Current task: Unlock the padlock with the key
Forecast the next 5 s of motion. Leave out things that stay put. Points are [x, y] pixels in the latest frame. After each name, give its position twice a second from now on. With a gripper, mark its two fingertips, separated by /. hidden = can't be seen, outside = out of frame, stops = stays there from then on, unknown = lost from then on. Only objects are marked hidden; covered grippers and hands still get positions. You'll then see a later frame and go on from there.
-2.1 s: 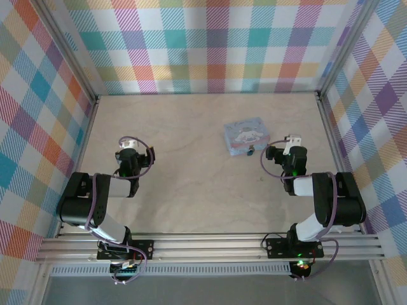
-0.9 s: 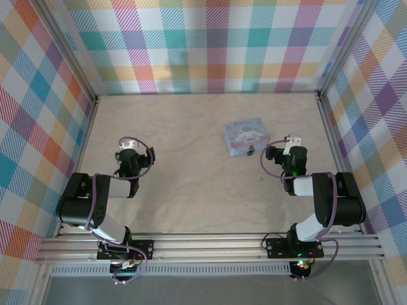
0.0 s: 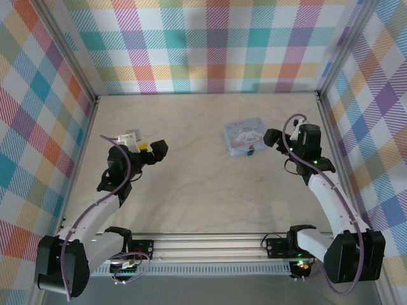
small silver key: [261, 179] [261, 179] [261, 179] [261, 179] hidden hidden hidden [205, 152] [200, 155] stops
robot's left gripper: [147, 144]/[164, 141] [170, 155]/[185, 153] [171, 155]/[186, 152] [171, 156]/[186, 153] [171, 156]/[186, 153] [171, 152]/[185, 144] [182, 156]/[189, 140] [198, 160]/[201, 140] [199, 157]/[200, 140] [198, 155]/[199, 145] [198, 153]/[198, 150]
robot's right gripper: [268, 134]/[288, 142] [254, 163]/[269, 169] [256, 174]/[266, 176] [259, 178]/[264, 179] [261, 179]/[261, 179] [257, 173]/[257, 173] [234, 157]/[234, 157] [211, 149]/[211, 149] [202, 151]/[202, 151] [202, 156]/[202, 156] [203, 157]/[203, 157]

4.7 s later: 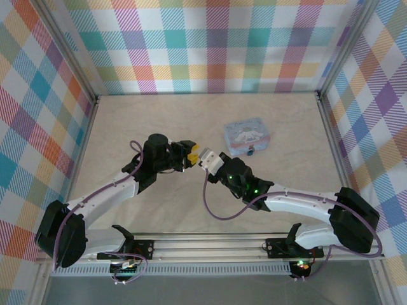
robot's left gripper: [198, 154]/[199, 147] [197, 153]/[197, 153] [197, 152]/[197, 150] [196, 158]/[197, 149] [197, 160]/[199, 152] [198, 157]/[199, 154] [198, 156]/[198, 156] [197, 158]/[198, 157] [197, 157]/[198, 157] [198, 150]/[199, 149] [202, 143]/[202, 143]
robot's right gripper: [202, 156]/[202, 156] [203, 157]/[204, 157] [206, 158]/[206, 158] [204, 157]/[204, 157] [201, 154]/[201, 154] [201, 155]/[201, 155] [202, 157]/[202, 157] [201, 158]/[201, 158] [200, 160]/[200, 160] [209, 164]/[218, 154] [219, 161]/[223, 154]

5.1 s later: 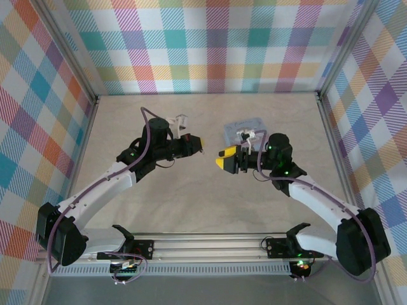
light blue tin box: [247, 137] [247, 137] [247, 137] [247, 137] [247, 137] [247, 137] [247, 137] [247, 137] [247, 137] [243, 139] [235, 146]
small teal padlock: hidden hidden hidden hidden hidden hidden hidden [251, 151] [251, 151] [247, 154] [237, 161]
small silver key: [203, 151] [205, 149] [206, 148] [208, 148] [211, 149] [215, 150] [228, 151] [243, 153] [247, 155] [250, 156] [254, 156]
robot's left gripper: [203, 143]/[204, 143] [207, 140]/[207, 140] [207, 141]/[207, 141] [207, 142]/[207, 142] [207, 143]/[207, 143] [201, 142]/[211, 140] [198, 146]/[213, 141] [219, 140]/[235, 136] [241, 135]/[256, 131] [243, 140]/[258, 136] [235, 144]/[251, 143]
robot's right gripper: [217, 160]/[220, 154] [210, 154]/[211, 149] [203, 153]/[204, 150] [203, 153]/[204, 151] [204, 152]/[204, 152] [210, 153]/[210, 153] [235, 154]/[236, 154] [247, 159]/[247, 158] [250, 159]/[251, 158] [252, 159]/[252, 159] [255, 160]/[255, 160]

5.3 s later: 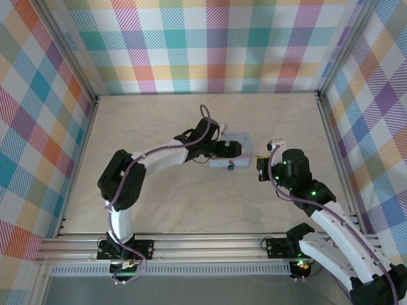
light blue tin box: [230, 149] [205, 160] [201, 159] stops
small teal padlock: [231, 166] [196, 173] stops
small silver key: [256, 156] [254, 157] [250, 154] [234, 155] [217, 155] [207, 156] [208, 156] [208, 157] [205, 149] [206, 145] [207, 145]
robot's left gripper: [221, 151]/[239, 151] [191, 152]/[209, 149] [187, 150]/[204, 144] [192, 158]/[200, 143] [203, 160]/[207, 147] [207, 159]/[209, 150] [208, 156]/[208, 154] [208, 155]/[209, 155] [205, 141]/[205, 141] [208, 138]/[208, 138] [208, 138]/[208, 138]
robot's right gripper: [258, 159]/[258, 159] [257, 160]/[257, 160] [250, 157]/[250, 157] [225, 156]/[225, 156] [215, 159]/[216, 159] [209, 159]/[209, 159] [211, 157]/[211, 157] [209, 166]/[213, 159] [220, 164]/[230, 150] [212, 158]/[213, 152] [209, 152]/[209, 149]

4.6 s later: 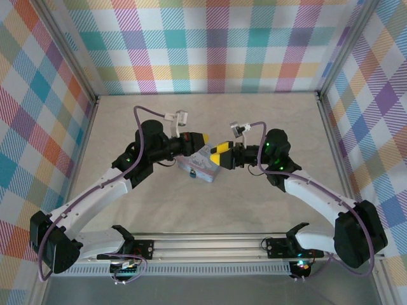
small silver key: [207, 145] [207, 145] [207, 145] [207, 145] [207, 149] [204, 153] [201, 157] stops
robot's left gripper: [208, 138]/[208, 138] [208, 137]/[208, 137] [208, 137]/[208, 137] [209, 138]/[209, 138] [195, 140]/[208, 138] [171, 166]/[190, 163] [173, 176]/[190, 177] [178, 179]/[194, 180] [182, 180]/[195, 182] [188, 175]/[200, 178] [192, 175]/[201, 178]
robot's right gripper: [211, 157]/[211, 151] [209, 151]/[209, 148] [207, 149]/[207, 148] [207, 148]/[207, 148] [208, 151]/[208, 151] [209, 160]/[209, 160] [202, 158]/[202, 158] [203, 161]/[203, 162] stops

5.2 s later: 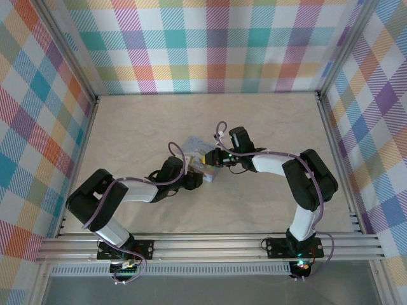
light blue tin box: [200, 159] [201, 158] [202, 158] [203, 157] [208, 155] stops
small silver key: [200, 159] [201, 158] [202, 158] [203, 158] [207, 157] [213, 172] [214, 176] stops
robot's left gripper: [193, 175]/[201, 177] [193, 174]/[200, 174] [194, 174]/[199, 174] [195, 173]/[199, 172] [201, 171]/[204, 170] [204, 173]/[206, 172] stops
robot's right gripper: [203, 161]/[203, 161] [203, 161]/[203, 161] [203, 161]/[204, 161] [204, 160]/[204, 160] [209, 159]/[209, 159] [218, 174]/[218, 174] [217, 186]/[217, 186] [215, 183]/[215, 183] [214, 180]/[214, 179] stops

